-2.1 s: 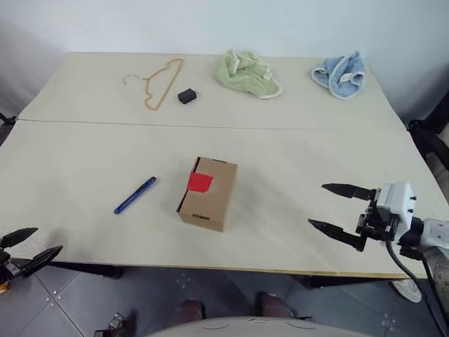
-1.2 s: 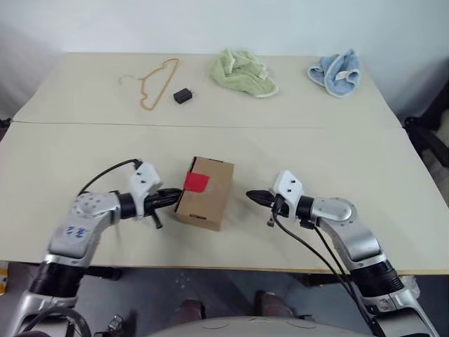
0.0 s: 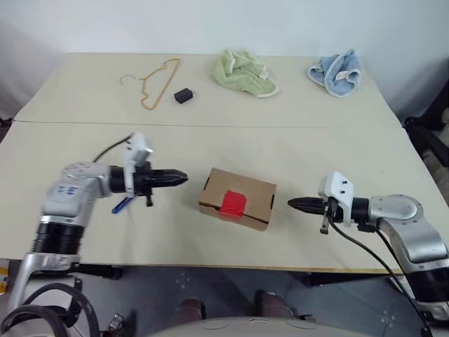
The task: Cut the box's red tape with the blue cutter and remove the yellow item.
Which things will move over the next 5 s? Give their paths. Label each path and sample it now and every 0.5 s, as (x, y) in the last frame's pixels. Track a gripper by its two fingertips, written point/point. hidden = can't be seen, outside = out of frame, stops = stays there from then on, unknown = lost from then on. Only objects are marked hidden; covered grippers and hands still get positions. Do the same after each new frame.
cardboard box with red tape: (237, 199) (254, 191) (265, 191) (267, 192) stops
blue cutter: (135, 195) hidden (135, 195) (135, 195) (135, 195) (135, 195) (135, 195) (135, 195) (135, 195) (144, 201) (168, 215)
left gripper: (187, 176)/(188, 178) (219, 197)/(220, 199) (202, 173)/(203, 176) (235, 192)/(236, 194) (248, 202)/(248, 205) (222, 181)/(224, 186) (113, 194)/(126, 206) (16, 222)/(40, 240) (74, 203)/(97, 221) (125, 203)/(142, 218) (151, 215)/(159, 226)
right gripper: (288, 201)/(288, 204) (284, 178)/(284, 181) (311, 157)/(311, 159) (293, 182)/(293, 185) (280, 172)/(280, 174) (285, 163)/(283, 168) (287, 164)/(284, 186) (287, 167)/(282, 211) (299, 172)/(292, 217) (298, 185)/(291, 230) (289, 203)/(288, 251)

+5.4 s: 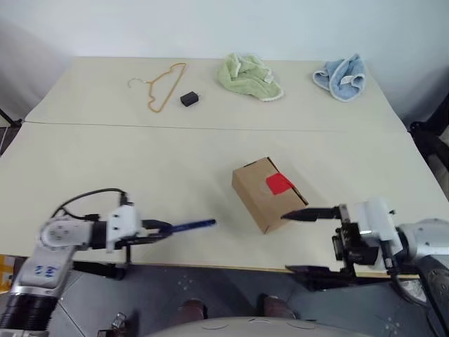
blue cutter: (187, 227) (224, 239) (231, 244) (230, 243) (229, 243) (229, 241) (237, 235) (247, 231) stops
left gripper: (173, 225)/(173, 233) (210, 235)/(210, 243) (216, 239)/(216, 246) (215, 238)/(215, 246) (213, 238)/(213, 246) (215, 236)/(215, 243) (226, 230)/(226, 238) (236, 226)/(236, 234) (236, 225)/(236, 234) (235, 225)/(235, 234) (234, 215)/(235, 237)
right gripper: (281, 217)/(285, 267) (265, 249)/(262, 268) (247, 242)/(247, 246) (248, 240)/(247, 245) (249, 236)/(248, 244) (258, 231)/(256, 241) (246, 229)/(248, 235) (246, 227)/(246, 233) (248, 229)/(247, 234) (253, 227)/(251, 233) (254, 225)/(253, 231)

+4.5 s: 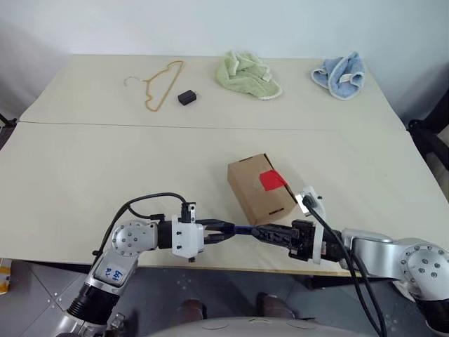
blue cutter: (248, 230) (248, 229) (288, 201) (304, 172) (308, 159) (307, 157) (305, 151) (303, 156) (302, 147) (303, 152) (305, 152)
left gripper: (235, 225)/(235, 234) (234, 215)/(235, 237) (177, 195)/(181, 208) (217, 186)/(219, 191) (251, 178)/(252, 182) (257, 177)/(257, 180) stops
right gripper: (253, 227)/(251, 233) (254, 225)/(253, 231) (300, 199)/(300, 204) (311, 170)/(311, 174) (311, 156)/(311, 161) (309, 155)/(309, 159) (307, 149)/(307, 153) (306, 153)/(306, 157) (305, 145)/(305, 149) (306, 150)/(306, 155) (308, 150)/(308, 154)

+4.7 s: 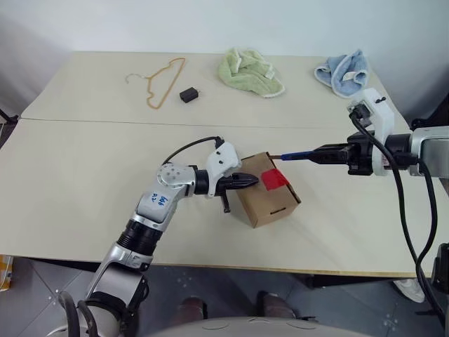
blue cutter: (304, 155) (305, 150) (305, 147) (302, 151) (300, 143) (299, 153) (297, 165) (297, 165) (299, 166) (300, 168) (301, 169)
right gripper: (307, 154)/(307, 158) (309, 148)/(309, 152) (309, 145)/(309, 149) (303, 149)/(303, 153) (302, 142)/(302, 146) (301, 151)/(301, 156) (300, 164)/(300, 168) (300, 163)/(300, 167) (300, 165)/(300, 169) (301, 168)/(302, 172) (303, 173)/(303, 177)

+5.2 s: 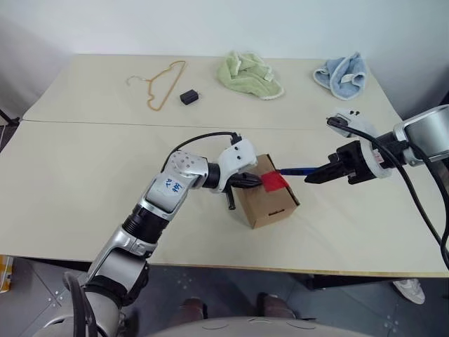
blue cutter: (302, 171) (303, 173) (300, 170) (299, 168) (294, 165) (299, 175) (308, 190) (321, 193) (338, 179) (345, 176) (344, 181)
left gripper: (262, 180)/(262, 183) (262, 180)/(262, 183) (262, 181)/(262, 184) (262, 181)/(262, 184) (260, 181)/(260, 184) (261, 183)/(261, 186) (260, 183)/(260, 186) (248, 183)/(248, 186) (220, 185)/(220, 187) (202, 189)/(202, 191) (220, 193)/(220, 196)
right gripper: (304, 178)/(304, 182) (305, 183)/(305, 186) (304, 179)/(304, 182) (305, 178)/(306, 181) (298, 174)/(299, 177) (306, 188)/(307, 191) (318, 206)/(319, 209) (329, 211)/(330, 214) (337, 196)/(337, 199) (350, 182)/(344, 187) (312, 184)/(307, 189)

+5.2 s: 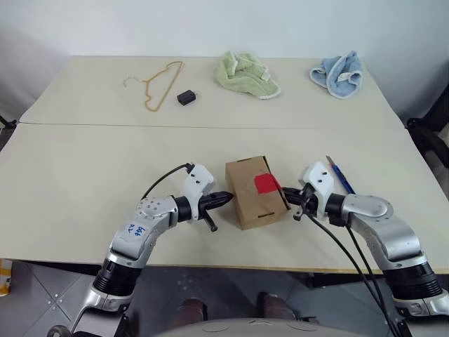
cardboard box with red tape: (257, 192) (232, 199) (233, 201) (233, 201) (233, 201) (235, 201) (238, 201) stops
blue cutter: (344, 181) (341, 180) (341, 180) (341, 180) (341, 180) (341, 180) (341, 180) (340, 180) (338, 179) (336, 179) (334, 178)
left gripper: (233, 194)/(233, 197) (210, 201)/(210, 204) (209, 212)/(209, 214) (207, 205)/(207, 208) (220, 189)/(220, 191) (226, 193)/(226, 196) (227, 193)/(227, 196) (227, 194)/(227, 197) (226, 195)/(226, 198) stops
right gripper: (281, 188)/(281, 192) (253, 209)/(253, 212) (257, 205)/(257, 208) (263, 206)/(260, 211) (272, 187)/(257, 200) (271, 186)/(255, 199) (271, 184)/(255, 197) (265, 183)/(253, 194) (262, 185)/(255, 191) (259, 188)/(255, 191) (251, 196)/(248, 199)

